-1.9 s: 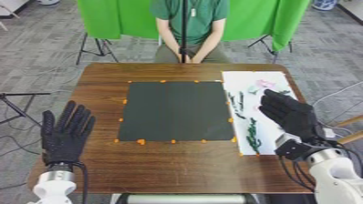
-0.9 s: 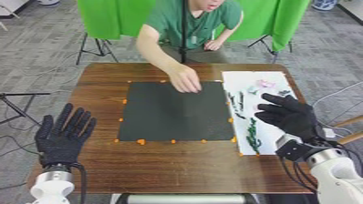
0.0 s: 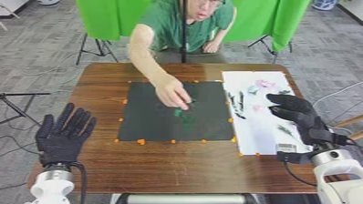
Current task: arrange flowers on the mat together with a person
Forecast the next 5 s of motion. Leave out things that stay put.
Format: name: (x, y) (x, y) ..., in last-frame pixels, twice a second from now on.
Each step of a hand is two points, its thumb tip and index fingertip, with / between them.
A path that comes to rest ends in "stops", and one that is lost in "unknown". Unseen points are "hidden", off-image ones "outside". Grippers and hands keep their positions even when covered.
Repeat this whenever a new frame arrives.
bright green leafy sprig: (185, 116) (140, 126) stops
olive branched sprig: (294, 134) (294, 134) (294, 134) (294, 134) (294, 134) (294, 134) (294, 133) (291, 128) (250, 111) (200, 113) (179, 120)
left robot hand: (49, 116)/(71, 104) (49, 116)/(71, 104) (48, 116)/(70, 105) (48, 117)/(70, 105) (49, 117)/(71, 105) (51, 117)/(73, 106) (52, 118)/(74, 107) (56, 119)/(77, 108) (61, 120)/(81, 109) (70, 121)/(90, 111) (74, 119)/(95, 110)
right robot hand: (270, 109)/(267, 96) (269, 107)/(270, 94) (267, 106)/(273, 91) (280, 107)/(284, 93) (297, 115)/(311, 100) (309, 121)/(332, 109) (299, 133)/(314, 121) (299, 134)/(298, 126) (258, 118)/(255, 112) (210, 120)/(208, 115) (186, 122)/(188, 114)
human hand on the left: (190, 101)/(187, 109) (147, 117)/(140, 126) (151, 100)/(141, 109) (153, 46)/(150, 52) (183, 58)/(181, 63) stops
human hand on the right: (205, 46)/(203, 51) (204, 46)/(202, 51) (204, 46)/(202, 51) (200, 49)/(198, 53) (188, 59)/(187, 63) stops

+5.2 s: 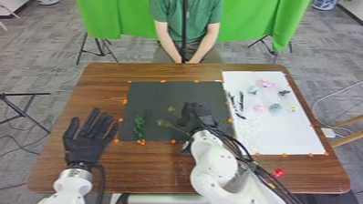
olive branched sprig: (173, 122) (167, 132) (170, 134) (170, 133) (171, 129) (171, 126) stops
left robot hand: (75, 118)/(96, 109) (79, 114)/(99, 106) (77, 115)/(97, 106) (73, 120)/(92, 111) (74, 119)/(93, 110) (74, 119)/(94, 110) (75, 119)/(95, 110) (75, 119)/(95, 110) (69, 120)/(91, 111) (55, 121)/(77, 112) (37, 123)/(58, 113)
right robot hand: (179, 123)/(183, 113) (171, 130)/(175, 120) (168, 126)/(178, 112) (182, 137)/(189, 120) (179, 135)/(184, 120) (175, 134)/(178, 121) (172, 134)/(175, 120) (167, 131)/(175, 117) (192, 112)/(192, 99) (252, 91)/(249, 76) (321, 75)/(323, 56)
human hand on the left: (183, 58)/(181, 63) (183, 58)/(181, 63) (183, 58)/(181, 63) (183, 58)/(181, 63) (183, 58)/(181, 63) (183, 58)/(181, 63) (183, 58)/(181, 63) (183, 57)/(181, 63) (183, 57)/(181, 63) (169, 55)/(166, 60) (145, 52)/(141, 56)

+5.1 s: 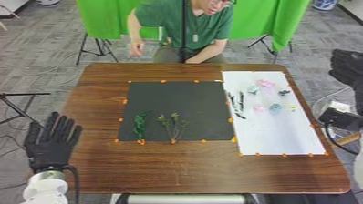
dark green forked sprig: (237, 105) (237, 105) (222, 112) (203, 121) (203, 122) (203, 122) (203, 122) (203, 122) (203, 122) (203, 122) hidden
left robot hand: (35, 123)/(56, 113) (18, 112)/(39, 99) (15, 111)/(38, 97) (15, 112)/(38, 98) (16, 113)/(40, 99) (21, 103)/(43, 90) (27, 101)/(48, 87) (31, 105)/(51, 92) (36, 108)/(56, 95) (37, 110)/(56, 97) (40, 107)/(60, 95)
right robot hand: (330, 73)/(333, 53) (318, 84)/(323, 64) (309, 90)/(314, 69) (300, 94)/(302, 72) (299, 99)/(303, 80) (294, 91)/(291, 73) (276, 101)/(279, 88) (260, 110)/(261, 94) (254, 114)/(254, 104) (253, 113)/(251, 105) (209, 111)/(206, 104)
human hand on the left: (142, 52)/(138, 56) (213, 84)/(209, 96) (224, 105)/(221, 114) (202, 114)/(200, 119) (201, 119)/(198, 123) (146, 41)/(145, 47) (184, 57)/(183, 62) stops

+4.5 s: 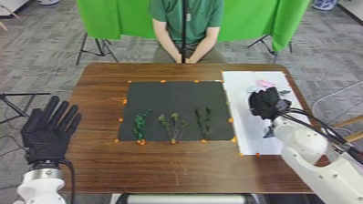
small pink flower: hidden hidden hidden (122, 108) (125, 112) (128, 116) (130, 119) (131, 121) stops
left robot hand: (37, 110)/(56, 97) (41, 107)/(60, 95) (45, 105)/(64, 93) (47, 102)/(67, 91) (45, 101)/(65, 89) (47, 104)/(66, 91) (46, 107)/(65, 95) (45, 111)/(64, 99) (41, 113)/(61, 101) (36, 113)/(56, 100) (31, 112)/(51, 99)
right robot hand: (253, 113)/(251, 105) (206, 111)/(203, 104) (160, 110)/(155, 102) (123, 109)/(117, 102) (126, 112)/(120, 106) (128, 115)/(123, 107) (129, 110)/(124, 99) (131, 105)/(126, 91) (179, 79)/(172, 64) (226, 73)/(221, 57) (249, 90)/(251, 71)
human hand on the left: (184, 57)/(182, 62) (184, 57)/(182, 62) (184, 57)/(182, 62) (184, 57)/(182, 62) (184, 57)/(182, 62) (184, 57)/(182, 62) (184, 57)/(182, 62) (184, 57)/(182, 62) (184, 57)/(182, 62) (178, 58)/(176, 64) (168, 60)/(166, 66)

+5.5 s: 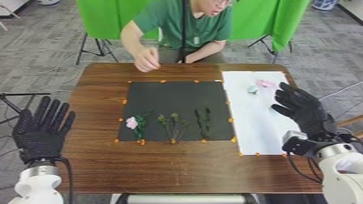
round blue flower: (275, 108) hidden (144, 101) (143, 105) stops
small yellow flower: hidden hidden hidden hidden hidden hidden (292, 108) (292, 108) hidden hidden (175, 110)
left robot hand: (26, 111)/(47, 97) (27, 115)/(48, 102) (29, 118)/(49, 104) (30, 118)/(51, 105) (32, 118)/(52, 104) (34, 118)/(54, 105) (36, 120)/(56, 107) (45, 121)/(64, 109) (52, 121)/(72, 110) (53, 121)/(72, 109) (56, 120)/(74, 109)
right robot hand: (273, 107)/(281, 85) (268, 109)/(277, 86) (262, 109)/(271, 86) (263, 110)/(272, 88) (271, 110)/(275, 92) (279, 110)/(282, 94) (286, 112)/(293, 92) (290, 117)/(289, 106) (284, 116)/(284, 108) (247, 110)/(243, 103) (178, 112)/(173, 106)
human hand on the left: (158, 62)/(157, 68) (258, 99)/(257, 106) (188, 99)/(185, 105) (144, 87)/(140, 93) (167, 67)/(164, 72) (184, 57)/(182, 62) stops
human hand on the right: (181, 60)/(179, 64) outside (179, 59)/(176, 63) (179, 59)/(177, 63) (184, 59)/(182, 63) (187, 59)/(186, 63) stops

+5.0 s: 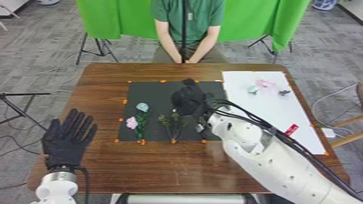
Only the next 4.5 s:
small yellow flower: (175, 110) (165, 117) hidden hidden (168, 121) stops
pale mint flower bud: (253, 90) (253, 90) (253, 90) (253, 90) (253, 90) hidden (253, 90) (253, 90) (253, 90) (217, 100)
left robot hand: (56, 120)/(74, 109) (56, 118)/(75, 108) (55, 117)/(74, 107) (52, 117)/(71, 107) (48, 119)/(68, 108) (42, 121)/(63, 109) (39, 124)/(58, 112) (39, 127)/(57, 115) stops
right robot hand: (178, 112)/(173, 106) (167, 118)/(162, 112) (167, 121)/(159, 111) (169, 120)/(161, 107) (184, 108)/(178, 92) (233, 83)/(230, 71) (252, 97)/(257, 83) (254, 99)/(258, 85) stops
human hand on the left: (183, 57)/(181, 62) (183, 57)/(181, 62) (183, 57)/(181, 62) (183, 57)/(181, 62) (184, 55)/(182, 61) (182, 49)/(181, 57) (167, 54)/(167, 59) (218, 67)/(216, 74) (250, 80)/(247, 88) (219, 97)/(216, 103)
human hand on the right: (187, 59)/(186, 63) (187, 59)/(186, 63) (187, 59)/(186, 63) (187, 59)/(186, 63) (187, 58)/(185, 62) (185, 54)/(182, 61) (180, 59)/(177, 63) outside outside (178, 60)/(175, 64)

